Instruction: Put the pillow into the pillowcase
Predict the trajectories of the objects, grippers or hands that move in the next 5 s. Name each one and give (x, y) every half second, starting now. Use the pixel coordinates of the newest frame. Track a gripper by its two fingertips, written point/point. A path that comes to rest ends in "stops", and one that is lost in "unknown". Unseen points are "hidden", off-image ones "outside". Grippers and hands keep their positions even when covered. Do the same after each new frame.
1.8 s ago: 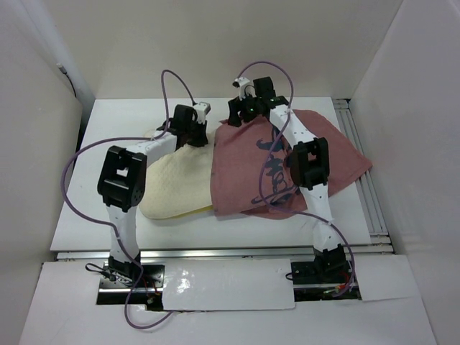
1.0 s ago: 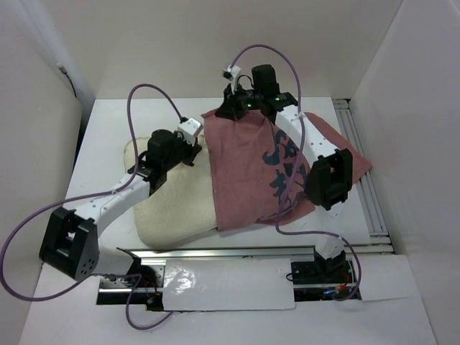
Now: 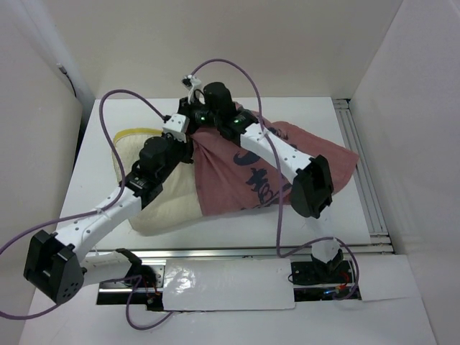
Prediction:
cream pillow with yellow edge: (187, 175) (194, 192) (194, 192) (194, 192) (200, 183) (218, 162) (218, 162) (218, 162) (219, 157) (221, 155) (221, 153)
red printed pillowcase: (266, 161) (272, 174) (268, 175) (268, 175) (263, 156) (262, 132) (262, 132) (262, 132) (263, 129) stops
robot's left gripper: (196, 139)/(196, 139) (187, 148)/(207, 147) (164, 157)/(187, 150) (168, 195)/(190, 189) (184, 203)/(194, 200) (200, 183)/(219, 182) (202, 214)/(224, 223) (206, 216)/(206, 216) (215, 192)/(215, 192) (216, 191)/(216, 191) (217, 187)/(217, 187)
robot's right gripper: (167, 129)/(167, 129) (181, 143)/(196, 142) (206, 116)/(228, 114) (233, 185)/(254, 180) (227, 172)/(248, 169) (233, 140)/(254, 138) (250, 151)/(274, 153) (243, 181)/(265, 177) (244, 193)/(261, 187) (252, 174)/(260, 173) (242, 179)/(242, 179)

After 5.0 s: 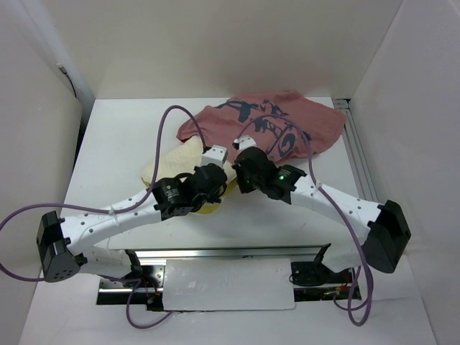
cream pillow with yellow edge: (221, 153) (226, 159) (234, 169) (234, 169) (238, 166) (243, 165) (246, 170) (243, 174) (250, 173) (247, 173) (240, 174)
red printed pillowcase: (263, 129) (283, 153) (287, 151) (287, 151) (291, 151) (294, 151) (290, 153) (282, 154) (276, 148) (275, 146) (274, 143)
robot's left gripper: (218, 186)/(218, 186) (225, 163)/(225, 163) (196, 191)/(221, 192) (168, 177)/(189, 168) (182, 173)/(191, 169) (193, 166)/(193, 166) (206, 174)/(206, 174) (206, 179)/(206, 179) (214, 171)/(214, 171) (190, 193)/(209, 195) (158, 206)/(178, 195)
robot's right gripper: (239, 182)/(239, 182) (219, 204)/(219, 204) (217, 224)/(226, 201) (214, 139)/(236, 131) (210, 142)/(223, 135) (223, 136)/(223, 136) (201, 142)/(201, 142) (190, 141)/(190, 141) (183, 160)/(183, 160) (187, 174)/(207, 164) (199, 196)/(218, 178)

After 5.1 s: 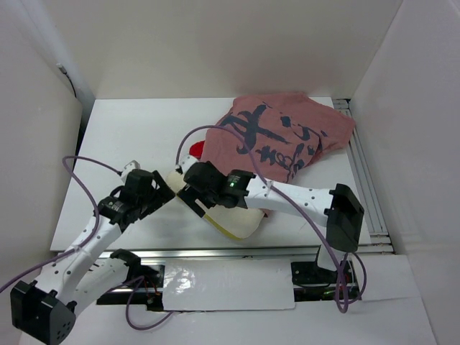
cream pillow with yellow edge: (239, 174) (239, 171) (242, 157) (241, 141) (241, 139) (241, 151) (233, 163) (225, 177) (229, 185) stops
red printed pillowcase: (274, 142) (275, 141) (280, 135) (289, 134) (289, 135) (281, 144) (272, 150) (264, 153) (263, 149) stops
robot's left gripper: (153, 207)/(173, 193) (150, 206)/(170, 192) (169, 194)/(187, 186) (198, 174)/(214, 170) (223, 162)/(227, 161) (213, 168)/(213, 168) (190, 185)/(190, 185) (158, 197)/(177, 183) (147, 215)/(166, 202) (183, 196)/(206, 196) (208, 224)/(228, 239)
robot's right gripper: (198, 204)/(215, 185) (209, 205)/(215, 196) (219, 153)/(221, 152) (222, 132)/(224, 131) (221, 129)/(223, 128) (222, 150)/(224, 149) (242, 147)/(243, 147) (201, 181)/(209, 175) (195, 210)/(208, 193) (247, 186)/(268, 185) (256, 205)/(273, 203)

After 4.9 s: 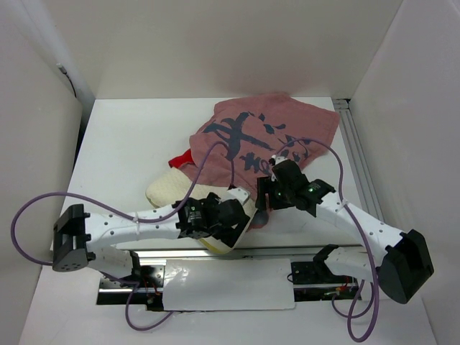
cream pillow with yellow edge: (226, 186) (226, 186) (228, 168) (231, 163) (229, 170) (229, 171) (230, 170) (235, 165) (248, 158) (253, 151) (253, 161)
red printed pillowcase: (262, 149) (262, 148) (260, 143) (262, 142) (259, 148) (259, 149) (261, 148) (266, 146) (268, 143) (269, 138) (267, 146)
robot's left gripper: (212, 220)/(233, 234) (225, 233)/(225, 233) (228, 198)/(228, 198) (231, 183)/(239, 184) (178, 211)/(198, 199) (157, 191)/(170, 174) (169, 183)/(177, 175) (181, 173)/(181, 173) (205, 154)/(205, 154) (212, 137)/(212, 137) (195, 176)/(205, 171)
robot's right gripper: (256, 205)/(274, 203) (262, 201)/(262, 201) (240, 203)/(240, 203) (230, 206)/(231, 205) (230, 208)/(242, 199) (190, 153)/(199, 147) (183, 160)/(190, 151) (187, 152)/(187, 152) (177, 137)/(177, 137) (175, 134)/(175, 134) (176, 148)/(176, 148)

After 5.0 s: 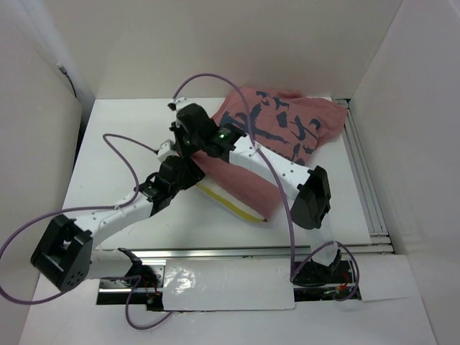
cream pillow with yellow edge: (254, 160) (246, 173) (245, 179) (251, 180) (251, 177) (255, 158) (255, 155) (255, 155) hidden (259, 141) (259, 144)
red printed pillowcase: (267, 146) (259, 155) (256, 160) (257, 160) (258, 158) (267, 142) (269, 139) (268, 139) (266, 139) (262, 139) (262, 144)
robot's left gripper: (195, 177)/(205, 171) (188, 216)/(201, 211) (192, 214)/(206, 213) (184, 227)/(204, 228) (195, 211)/(198, 210) (187, 175)/(198, 171) (196, 195)/(215, 192) (233, 198)/(242, 196) (240, 179)/(240, 179) (247, 154)/(247, 154) (228, 184)/(241, 182)
robot's right gripper: (176, 148)/(176, 148) (151, 185)/(155, 182) (151, 184)/(169, 170) (211, 195)/(230, 181) (231, 210)/(250, 198) (235, 197)/(251, 187) (240, 180)/(245, 177) (234, 180)/(234, 180) (231, 180)/(231, 180) (215, 169)/(215, 169) (219, 187)/(219, 187)

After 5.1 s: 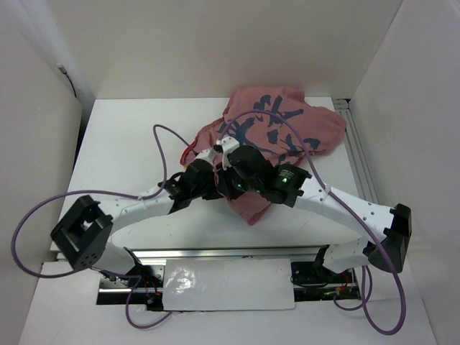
red printed pillowcase: (262, 145) (260, 148) (258, 151) (261, 150) (273, 142) (274, 141) (273, 143) stops
robot's left gripper: (221, 192)/(235, 190) (189, 212)/(203, 207) (158, 188)/(177, 176) (178, 166)/(182, 164) (195, 132)/(195, 132) (172, 153)/(184, 145) (176, 178)/(187, 172) (189, 191)/(200, 189) (190, 193)/(201, 191) (196, 196)/(208, 196) (205, 185)/(212, 185)
robot's right gripper: (218, 188)/(218, 188) (213, 193)/(213, 193) (209, 214)/(218, 206) (206, 196)/(220, 183) (204, 185)/(222, 171) (205, 171)/(222, 159) (230, 189)/(246, 179) (245, 215)/(263, 208) (247, 223)/(260, 219) (241, 198)/(241, 198) (239, 192)/(239, 192)

